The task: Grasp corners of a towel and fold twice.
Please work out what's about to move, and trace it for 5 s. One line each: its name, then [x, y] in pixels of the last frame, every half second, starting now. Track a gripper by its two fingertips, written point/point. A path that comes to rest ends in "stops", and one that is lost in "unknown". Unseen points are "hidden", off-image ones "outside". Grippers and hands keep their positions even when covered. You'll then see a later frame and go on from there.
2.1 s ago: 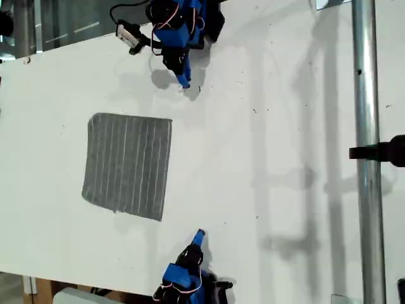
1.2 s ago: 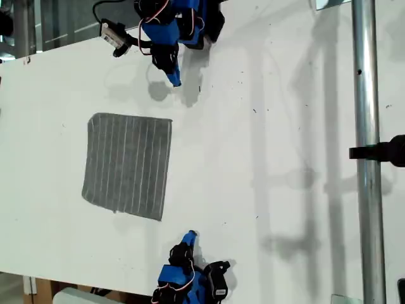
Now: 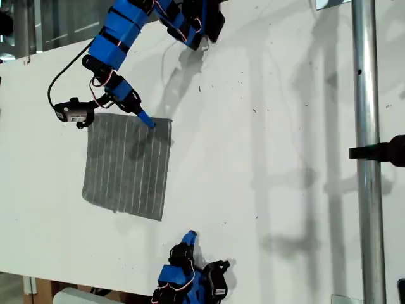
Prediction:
robot's left gripper: [193, 230]/[193, 230] [193, 230]/[193, 230] [193, 230]/[193, 230] [193, 230]/[193, 230] [193, 230]/[193, 230] [193, 229]/[193, 229] [179, 224]/[179, 224] [135, 217]/[134, 219] [129, 212]/[122, 223] [146, 213]/[139, 223] [152, 208]/[147, 218]
robot's right gripper: [139, 111]/[129, 96] [156, 121]/[146, 109] [156, 121]/[148, 109] [149, 119]/[140, 107] [157, 121]/[150, 112] [156, 120]/[156, 120] [159, 123]/[159, 123] [160, 126]/[160, 126] [157, 126]/[157, 126] stops

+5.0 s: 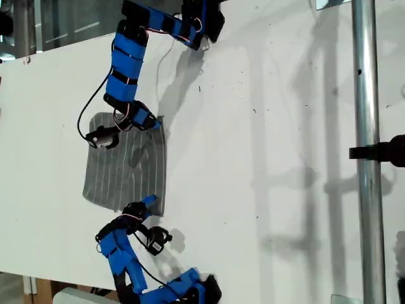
gray striped towel: [125, 163] [126, 163] [129, 164] [153, 165] [178, 167] [162, 168] [149, 168] [153, 167] [156, 167] stops
robot's left gripper: [152, 208]/[147, 218] [156, 211]/[151, 220] [160, 205]/[159, 205] [179, 211]/[179, 212] [196, 219]/[196, 219] [162, 210]/[161, 211] [129, 211]/[129, 211] [156, 208]/[156, 209] [160, 213]/[159, 221] [158, 230]/[159, 238] [179, 226]/[179, 227]
robot's right gripper: [156, 125]/[156, 125] [154, 127]/[153, 126] [154, 126]/[154, 125] [186, 128]/[185, 128] [205, 118]/[205, 118] [158, 119]/[157, 119] [130, 117]/[130, 117] [152, 118]/[152, 118] [160, 118]/[157, 113] [149, 99]/[144, 81] [154, 93]/[157, 71]

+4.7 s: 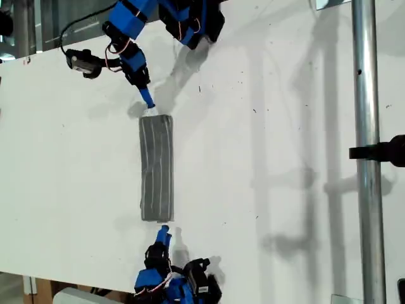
gray striped towel: [157, 168] [157, 168] [160, 158] [169, 132] [175, 117] [174, 134] [172, 145] stops
robot's left gripper: [165, 229]/[166, 234] [184, 226]/[184, 226] [188, 227]/[188, 227] [190, 228]/[190, 228] [191, 228]/[191, 228] [192, 228]/[192, 228] [194, 227]/[194, 227] [195, 227]/[195, 229] [198, 229]/[198, 232] [207, 233]/[205, 235] [207, 233]/[205, 235]
robot's right gripper: [148, 86]/[146, 66] [158, 100]/[163, 78] [157, 128]/[161, 115] [158, 105]/[158, 105] [163, 83]/[163, 83] [159, 132]/[159, 131] [151, 153]/[153, 142] [132, 121]/[134, 115] [168, 84]/[168, 84] [182, 79]/[183, 77] [182, 79]/[183, 77]

